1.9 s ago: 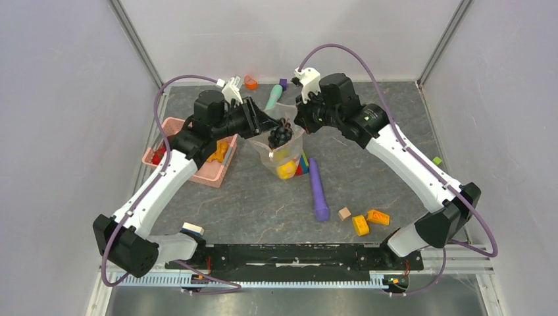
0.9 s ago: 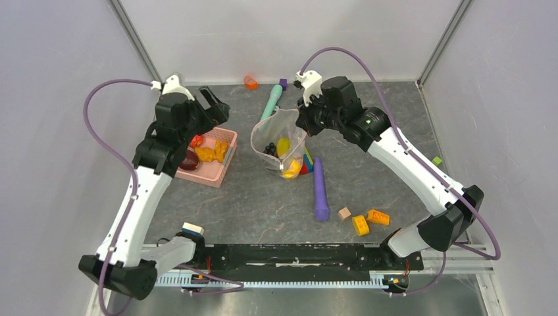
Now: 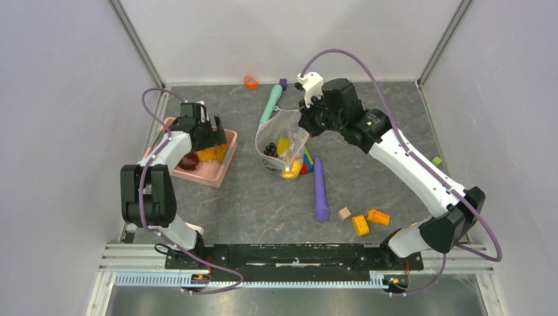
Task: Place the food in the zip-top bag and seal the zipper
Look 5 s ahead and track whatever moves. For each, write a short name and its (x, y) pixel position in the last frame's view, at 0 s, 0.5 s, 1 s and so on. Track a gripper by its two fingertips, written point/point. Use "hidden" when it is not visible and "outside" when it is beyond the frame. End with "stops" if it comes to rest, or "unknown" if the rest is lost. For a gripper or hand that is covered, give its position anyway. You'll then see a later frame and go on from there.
knobbly orange food piece: (212, 153) (210, 153) (207, 154) (207, 154) (206, 154) (204, 154) (203, 153) (199, 150) (205, 134) (231, 109) (272, 126)
left gripper: (224, 142)/(216, 118) (226, 145)/(221, 122) (224, 149)/(220, 128) (220, 149)/(218, 135) (218, 149)/(216, 138) (215, 151)/(214, 143) (214, 150)/(213, 143) (210, 144)/(208, 138) (212, 132)/(210, 126) (231, 113)/(228, 109) (264, 131)/(261, 126)

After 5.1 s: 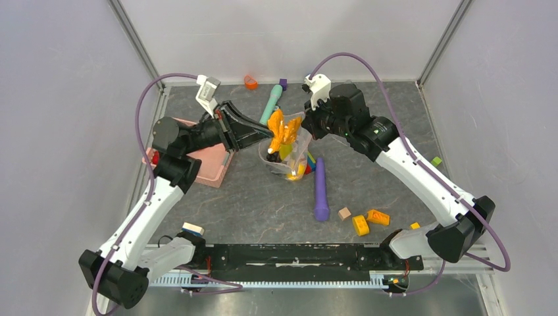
knobbly orange food piece: (283, 131) (282, 142) (285, 144) (286, 140) (286, 151) stops
left gripper: (274, 136)/(271, 131) (277, 146)/(275, 140) (283, 147)/(281, 142) (287, 140)/(284, 135) (295, 141)/(273, 116) (279, 128)/(251, 104) (248, 127)/(232, 97) (221, 128)/(206, 102) (217, 138)/(204, 125) (215, 139)/(195, 133) (212, 141)/(192, 136)

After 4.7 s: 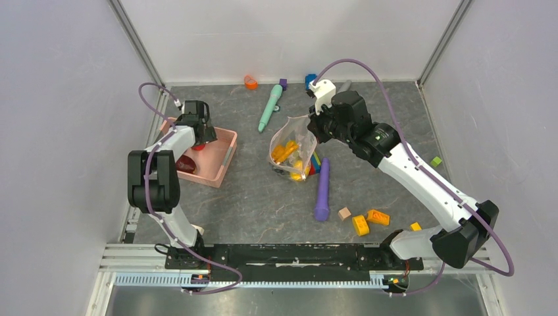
bright red apple: (198, 142) (198, 142) hidden (221, 110) (280, 140) (292, 146) (286, 148) (281, 150) (280, 157) (279, 164) (280, 164)
left gripper: (214, 140)/(194, 134) (209, 143)/(191, 138) (208, 141)/(190, 135) (224, 122)/(209, 105) (279, 155)/(266, 141) (290, 160)/(280, 146) (289, 159)/(284, 137) (285, 157)/(282, 127) (268, 150)/(261, 120) (248, 143)/(237, 112) (220, 136)/(203, 117)

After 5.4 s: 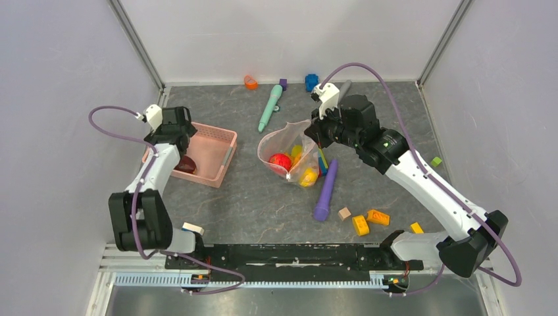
left gripper: (195, 132)/(174, 125) (191, 135)/(170, 133) (192, 135)/(172, 134) (191, 138)/(174, 136) (189, 140)/(176, 136) (190, 138)/(176, 133) (191, 136)/(174, 123) (192, 134)/(172, 116) (192, 137)/(173, 119) (196, 138)/(178, 120) (197, 134)/(178, 115)

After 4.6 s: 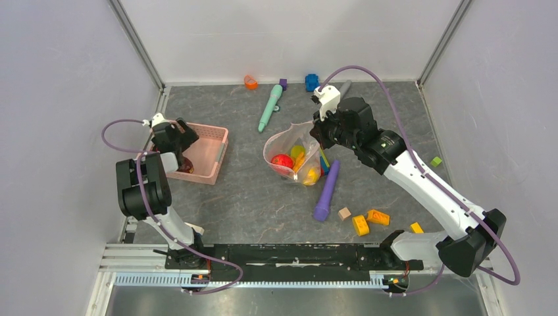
dark maroon apple: hidden hidden hidden hidden hidden (178, 128) hidden hidden (180, 129) (184, 128) (220, 129)
left gripper: (198, 138)/(180, 120) (197, 133)/(177, 114) (189, 132)/(169, 112) (190, 132)/(171, 113) (190, 131)/(172, 113) (183, 136)/(171, 116) (189, 129)/(173, 110) (190, 125)/(172, 107) (189, 131)/(173, 114) (192, 134)/(174, 116) (227, 134)/(204, 119)

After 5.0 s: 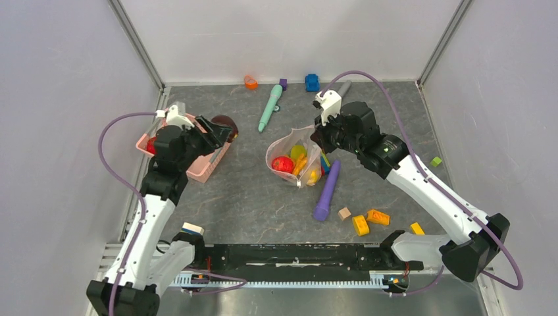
dark maroon apple: (223, 129) (257, 134) (284, 151) (292, 161) (285, 158) (287, 159) (296, 164) stops
left gripper: (230, 134)/(207, 120) (264, 142)/(238, 127) (290, 160)/(264, 145) (296, 171)/(281, 149) (286, 171)/(279, 146) (287, 173)/(281, 146) (286, 173)/(275, 147) (274, 159)/(255, 137) (252, 147)/(241, 119) (213, 134)/(196, 115) (193, 126)/(173, 118)

